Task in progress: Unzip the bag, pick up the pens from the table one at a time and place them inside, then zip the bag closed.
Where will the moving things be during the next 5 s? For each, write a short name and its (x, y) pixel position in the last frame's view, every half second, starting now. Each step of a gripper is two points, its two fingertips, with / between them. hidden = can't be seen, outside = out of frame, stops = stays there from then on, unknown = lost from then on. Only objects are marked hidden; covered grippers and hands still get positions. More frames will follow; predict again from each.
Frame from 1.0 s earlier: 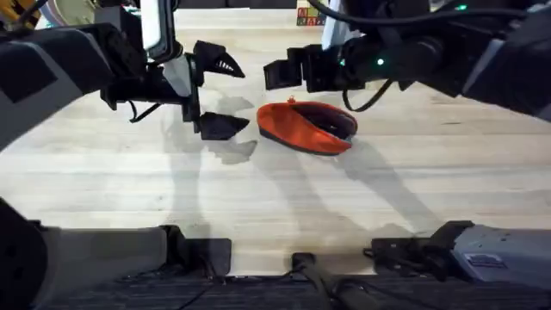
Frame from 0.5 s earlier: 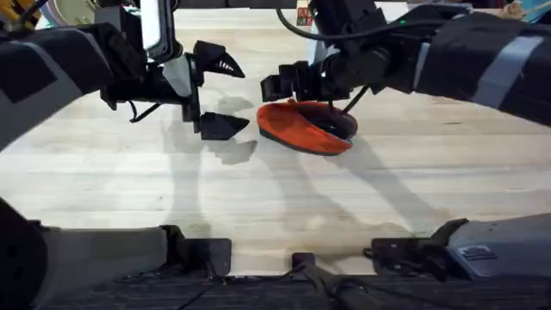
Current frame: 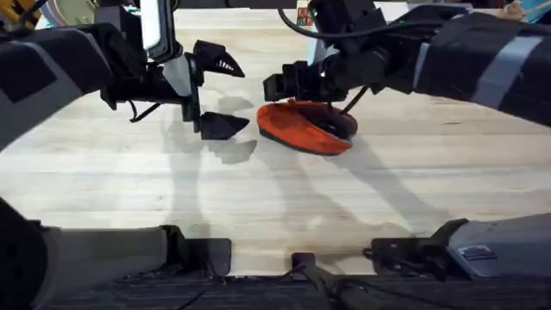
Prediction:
robot's left gripper: (244, 76)/(250, 118) (244, 76)/(250, 118) (244, 76)/(250, 118) (244, 76)/(250, 118) (245, 78)/(251, 119) (266, 90)/(268, 128) (271, 91)/(272, 128) (275, 92)/(275, 129) (275, 110)/(275, 110) stops
robot's right gripper: (276, 96)/(306, 95) (283, 100)/(295, 100) (289, 99)/(289, 99) (290, 90)/(290, 90) (290, 89)/(290, 89) (285, 93)/(285, 93) (285, 93)/(285, 93) (285, 93)/(285, 93) (285, 94)/(285, 94) (302, 98)/(303, 98) (348, 112)/(348, 112)

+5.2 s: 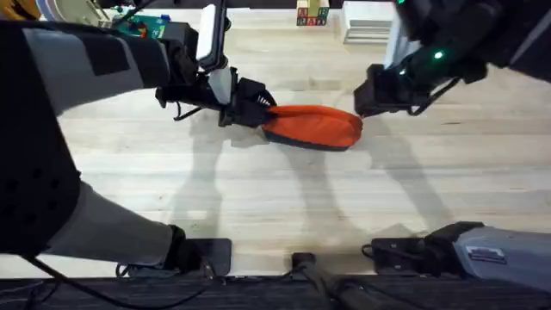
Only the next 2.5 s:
robot's left gripper: (278, 112)/(278, 112) (281, 113)/(281, 113) (277, 112)/(277, 112) (277, 112)/(277, 112) (277, 93)/(277, 131) (269, 84)/(272, 126)
robot's right gripper: (365, 110)/(365, 110) (376, 131)/(376, 131) (363, 113)/(402, 122) (378, 94)/(421, 104) (382, 94)/(426, 100) (369, 106)/(413, 101)

